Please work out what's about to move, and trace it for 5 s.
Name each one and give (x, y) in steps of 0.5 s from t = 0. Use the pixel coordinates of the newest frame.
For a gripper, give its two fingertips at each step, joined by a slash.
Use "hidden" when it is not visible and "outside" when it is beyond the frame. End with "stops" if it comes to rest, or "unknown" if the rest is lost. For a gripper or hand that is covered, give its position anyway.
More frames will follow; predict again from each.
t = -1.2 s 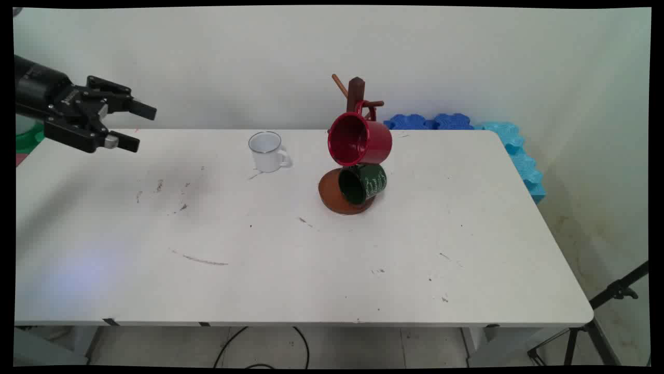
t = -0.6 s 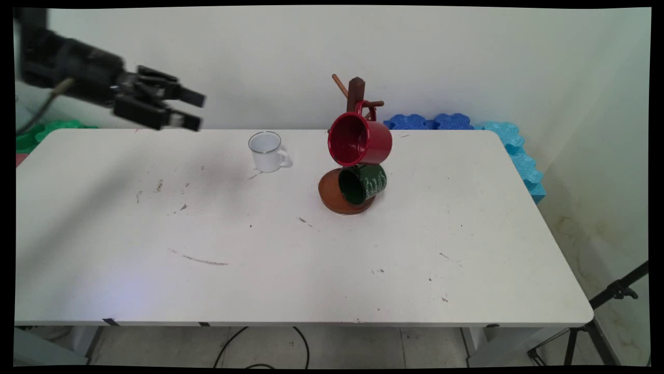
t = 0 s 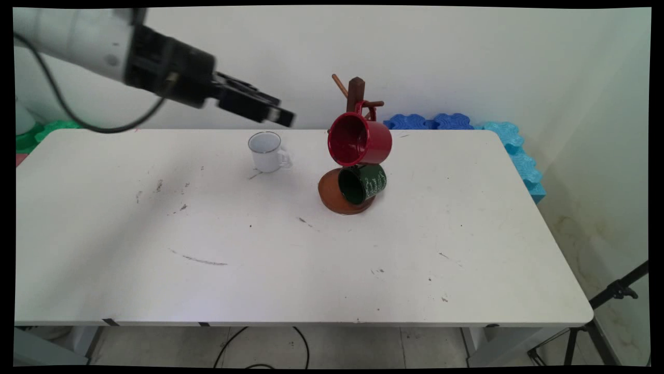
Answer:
red mug: (360, 138) (360, 138) (360, 138) (362, 139) (364, 139) (366, 139) (381, 134) (381, 124) (358, 122) (298, 144) (251, 174)
gripper: (293, 119)/(279, 103) (336, 129)/(319, 118) (379, 139)/(358, 134) (381, 141)/(364, 137) (384, 143)/(370, 140) (387, 144)/(376, 142) (400, 134)/(389, 133) (403, 125)/(391, 124) (377, 127)/(367, 125) (307, 159)/(301, 154) (251, 195)/(249, 187)

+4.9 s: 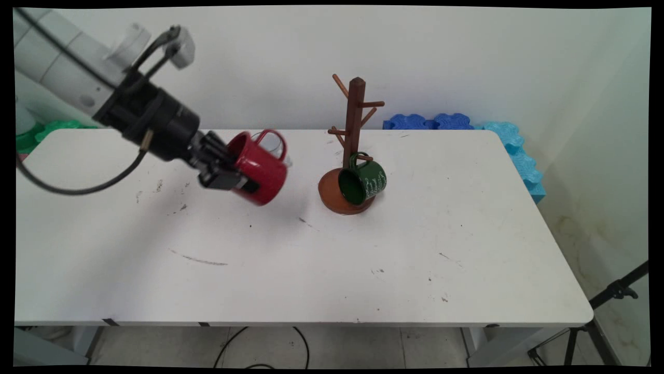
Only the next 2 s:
red mug: (256, 167) (237, 192) (233, 212) (236, 223) (241, 229)
gripper: (256, 188)/(254, 181) (236, 213)/(234, 205) (232, 233)/(231, 225) (236, 246)/(234, 238) (241, 250)/(238, 242)

